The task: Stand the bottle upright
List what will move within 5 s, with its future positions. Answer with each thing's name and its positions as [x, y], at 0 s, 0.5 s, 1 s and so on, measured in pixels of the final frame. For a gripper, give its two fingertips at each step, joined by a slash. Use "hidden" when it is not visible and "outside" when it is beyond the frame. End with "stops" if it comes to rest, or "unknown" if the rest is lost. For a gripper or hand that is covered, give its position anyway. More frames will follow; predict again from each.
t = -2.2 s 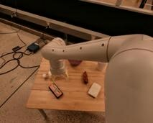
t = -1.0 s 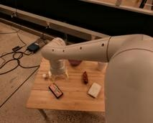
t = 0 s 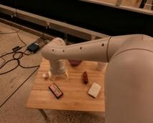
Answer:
robot's right gripper: [54, 81]/[69, 79] [54, 81]/[69, 79] [55, 81]/[69, 76] [57, 79]/[66, 70] [57, 78]/[62, 67] [57, 77]/[59, 66] [57, 78]/[58, 68] [57, 79]/[58, 69] [55, 79]/[55, 69] [55, 78]/[55, 72] [54, 70]/[54, 69]

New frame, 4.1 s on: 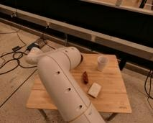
clear plastic bottle with white cap: hidden hidden hidden [52, 61] [55, 60] [55, 60] [54, 63] [54, 66] [56, 68] [57, 69] hidden
robot's right gripper: [55, 79]/[55, 69] [55, 78]/[55, 73] [53, 68]/[54, 68] [52, 62]/[52, 61] [55, 61]/[56, 61] [54, 62]/[55, 61] [54, 65]/[54, 64] [53, 67]/[54, 66] [55, 69]/[56, 68] [58, 71]/[58, 70] [59, 70]/[59, 69]

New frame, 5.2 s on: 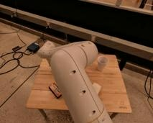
clear plastic bottle with white cap: hidden hidden hidden hidden hidden hidden [62, 69] [62, 69] hidden [55, 61] [55, 61]
robot's right gripper: [59, 71]/[60, 70] [59, 74]/[62, 69] [58, 77]/[64, 66] [58, 76]/[65, 66] [59, 75]/[65, 64] [58, 75]/[63, 64] [57, 75]/[61, 66] [59, 70]/[60, 68] [56, 64]/[57, 63] [52, 58]/[53, 58] [54, 60]/[54, 59]

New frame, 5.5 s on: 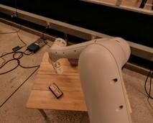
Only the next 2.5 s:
clear plastic bottle with white cap: [55, 63] [52, 64] [47, 67] [45, 67] [47, 66] [50, 64]
robot's right gripper: [54, 60]/[54, 59] [50, 61]/[51, 60] [45, 64]/[45, 63] [42, 65]/[43, 64] [50, 63]/[50, 62] [49, 61]/[49, 60]

